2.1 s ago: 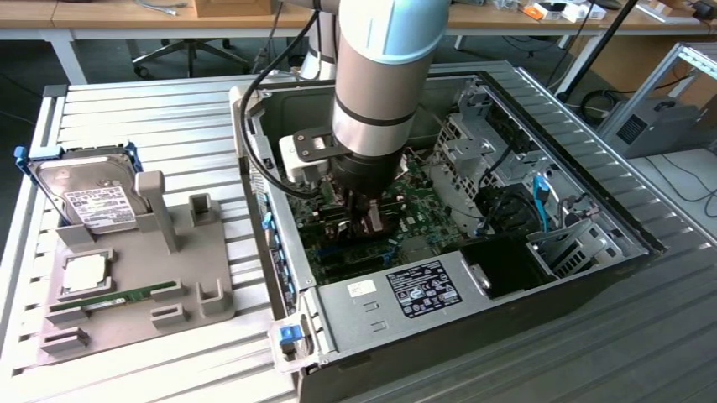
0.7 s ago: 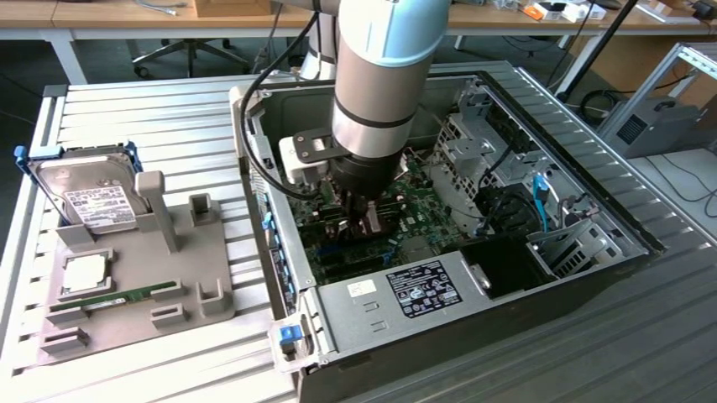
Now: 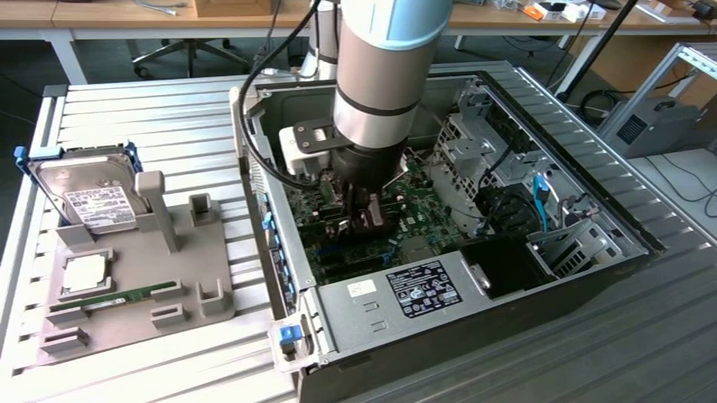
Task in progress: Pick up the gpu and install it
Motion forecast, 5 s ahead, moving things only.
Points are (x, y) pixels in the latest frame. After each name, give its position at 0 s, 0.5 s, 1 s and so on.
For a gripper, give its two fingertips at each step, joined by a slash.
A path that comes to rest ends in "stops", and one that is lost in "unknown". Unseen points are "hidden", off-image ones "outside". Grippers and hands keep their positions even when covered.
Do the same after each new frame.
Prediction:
gripper: (349, 212)/(354, 227) (351, 203)/(356, 218) (353, 193)/(359, 208) (354, 186)/(360, 202) (355, 184)/(361, 200) (357, 184)/(363, 200) (358, 184)/(364, 199) (363, 183)/(369, 199) stops

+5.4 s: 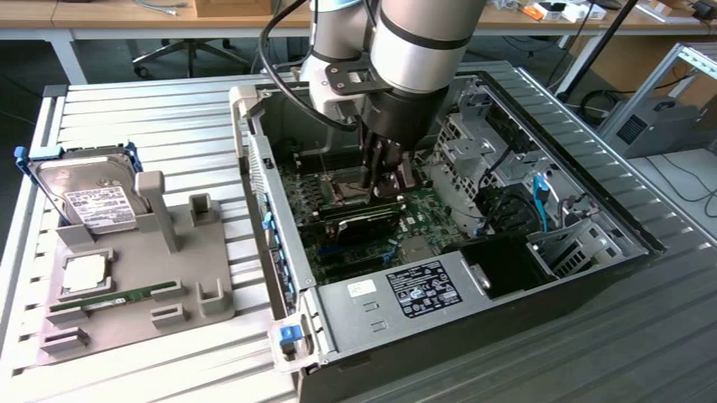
gripper: (368, 182)/(374, 197) (371, 189)/(371, 191) (371, 190)/(371, 190) (360, 191)/(360, 191) (355, 195)/(356, 195) (353, 199)/(353, 200) (350, 205)/(350, 205) (348, 208)/(348, 208) stops

